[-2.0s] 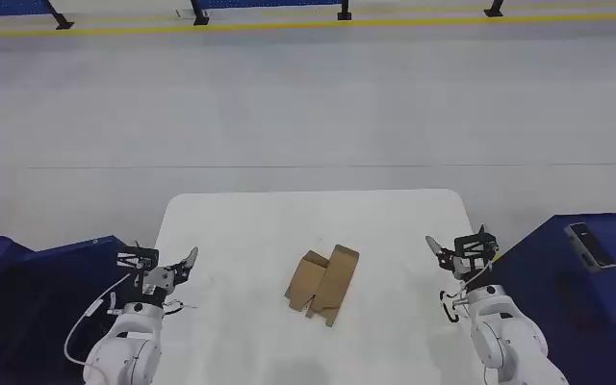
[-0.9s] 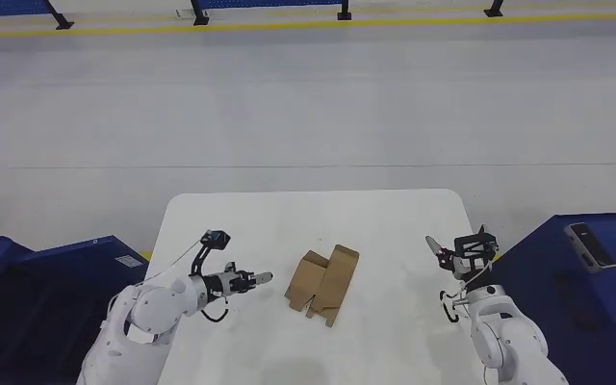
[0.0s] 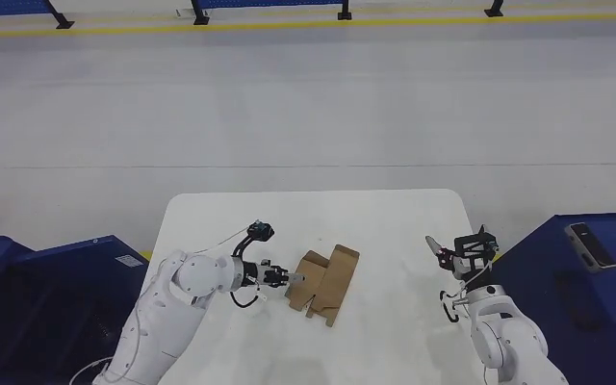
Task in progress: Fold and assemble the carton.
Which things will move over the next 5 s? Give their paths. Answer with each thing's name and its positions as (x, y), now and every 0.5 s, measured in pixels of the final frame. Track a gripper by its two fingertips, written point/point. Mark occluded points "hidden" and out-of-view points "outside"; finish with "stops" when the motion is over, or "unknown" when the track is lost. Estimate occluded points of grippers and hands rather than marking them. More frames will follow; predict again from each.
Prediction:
brown cardboard carton: (322, 284) (322, 284) (326, 283) (327, 284) (330, 283) (338, 276) (332, 274) (328, 271) (335, 283) (344, 269) (343, 264)
robot's left gripper: (274, 270)/(306, 279) (293, 276)/(319, 281) (299, 279)/(318, 280) (296, 281)/(319, 282) (313, 279)/(316, 278) (322, 273)/(322, 273) (315, 277)/(315, 277) (307, 275)/(307, 275) (310, 284)/(310, 284) (281, 265)/(281, 271) (261, 249)/(258, 249)
robot's right gripper: (423, 239)/(481, 228) (423, 239)/(481, 228) (423, 239)/(481, 228) (423, 239)/(481, 228) (421, 238)/(477, 226) (413, 263)/(443, 249) (409, 255)/(420, 254) (368, 292)/(363, 297) (345, 289)/(345, 290) (356, 271)/(356, 272) (360, 263)/(360, 263)

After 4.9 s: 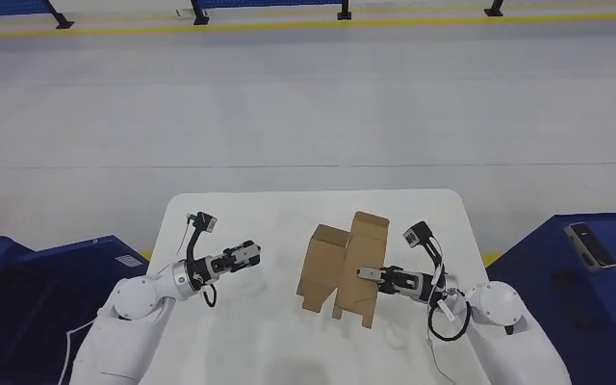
brown cardboard carton: (344, 269) (340, 246) (324, 244) (414, 223) (388, 182) (372, 187) (357, 191) (344, 195) (347, 190) (397, 167) (344, 201)
robot's right gripper: (356, 272)/(356, 272) (354, 259)/(354, 258) (342, 261)/(342, 260) (430, 221)/(428, 221) (391, 200)/(391, 201) (342, 210)/(342, 210) (403, 176)/(402, 177) (357, 206)/(357, 206) (358, 205)/(357, 205) (400, 181)/(401, 180) (355, 212)/(356, 211)

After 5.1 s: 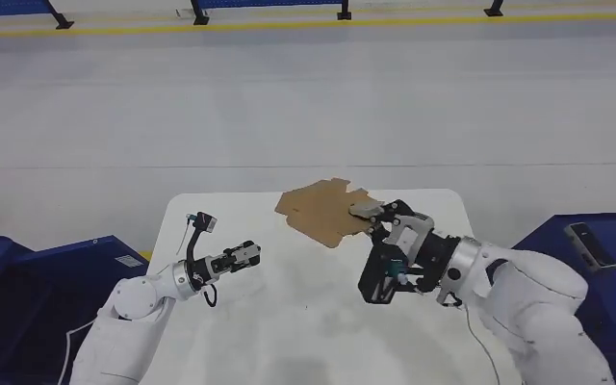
brown cardboard carton: (327, 211) (337, 210) (343, 203) (344, 228) (356, 215) (414, 159) (384, 180) (404, 191) (368, 216) (345, 232) (337, 248)
robot's left gripper: (261, 249)/(258, 249) (261, 249)/(258, 249) (261, 249)/(258, 249) (261, 249)/(258, 249) (261, 249)/(258, 249) (261, 249)/(258, 249) (261, 249)/(258, 249) (261, 249)/(258, 249) (261, 249)/(258, 249) (281, 264)/(275, 257) (282, 255)/(270, 251)
robot's right gripper: (349, 210)/(349, 209) (350, 210)/(350, 210) (362, 213)/(363, 212) (351, 244)/(351, 244) (354, 243)/(354, 243) (412, 170)/(411, 171) (394, 181)/(394, 182) (421, 195)/(420, 196) (392, 216)/(392, 216) (361, 237)/(360, 237) (359, 248)/(359, 248)

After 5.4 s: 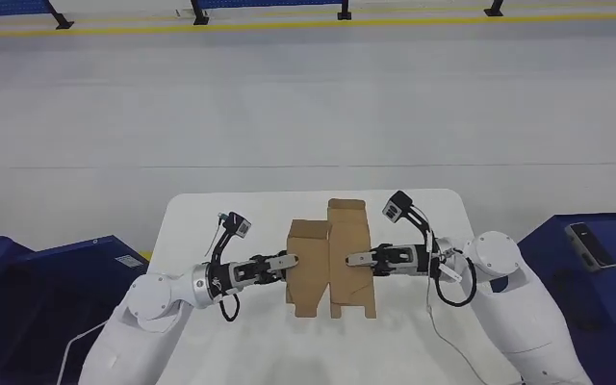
brown cardboard carton: (331, 260) (329, 261) (333, 272) (336, 281) (346, 253) (340, 249) (341, 249) (344, 251) (347, 253) stops
robot's left gripper: (300, 262)/(295, 258) (301, 259)/(301, 259) (305, 270)/(305, 270) (308, 277)/(308, 277) (291, 256)/(286, 259) (278, 239)/(287, 265) (307, 260)/(325, 311) (335, 285)/(342, 340) (341, 279)/(350, 331) stops
robot's right gripper: (345, 261)/(345, 261) (341, 259)/(340, 261) (384, 208)/(360, 244) (356, 223)/(347, 244) (359, 219)/(359, 219) (359, 213)/(359, 213) (349, 212)/(349, 212) (337, 221)/(336, 221) (338, 228)/(338, 228) (337, 235)/(337, 235) (332, 242)/(332, 243)

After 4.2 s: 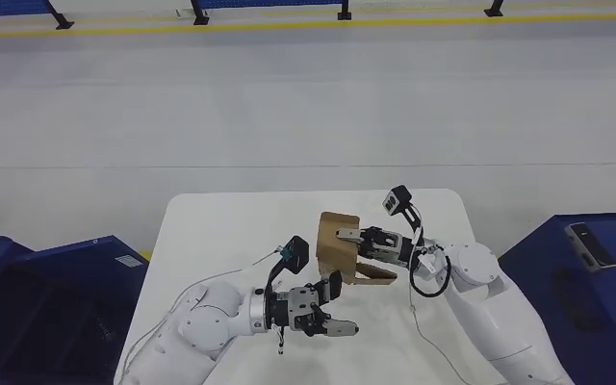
brown cardboard carton: (348, 254) (349, 255) (350, 256) (350, 260) (365, 251) (375, 240) (376, 229) (379, 220) (382, 208) (375, 210) (371, 214)
robot's left gripper: (346, 282)/(357, 335) (342, 283)/(352, 335) (338, 281)/(348, 333) (338, 282)/(347, 334) (329, 269)/(341, 316) (327, 268)/(332, 309) (330, 254)/(293, 254) (319, 235)/(284, 243) (263, 188)/(295, 264) (292, 194)/(343, 258) (298, 196)/(343, 252)
robot's right gripper: (335, 232)/(335, 233) (336, 236)/(335, 236) (336, 235)/(336, 235) (340, 232)/(340, 233) (362, 210)/(362, 210) (373, 200)/(373, 201) (375, 186)/(374, 186) (376, 177)/(375, 178) (373, 176)/(373, 177) (366, 182)/(365, 182) (363, 184)/(363, 185)

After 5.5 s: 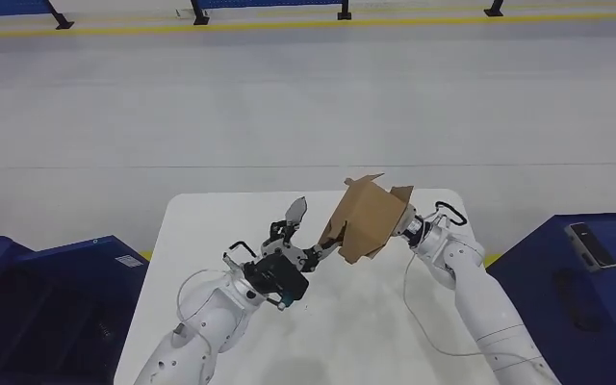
brown cardboard carton: (367, 218) (364, 220) (362, 222) (356, 221) (344, 218) (336, 228) (342, 246) (346, 247) (349, 246) (352, 247) (355, 247)
robot's left gripper: (307, 199)/(343, 244) (324, 202)/(348, 232) (333, 206)/(345, 220) (337, 209)/(337, 210) (326, 208)/(327, 208) (317, 209)/(317, 210) (326, 225)/(326, 225) (324, 223)/(324, 223) (325, 227)/(325, 227) (332, 238)/(332, 237) (342, 250)/(342, 250)
robot's right gripper: (360, 188)/(359, 189) (357, 190)/(357, 190) (354, 193)/(354, 193) (368, 182)/(354, 199) (414, 159)/(371, 207) (448, 154)/(398, 203) (426, 177)/(388, 222) (425, 176)/(384, 225) (425, 199)/(384, 245) (416, 210)/(385, 245) (395, 212)/(378, 235)

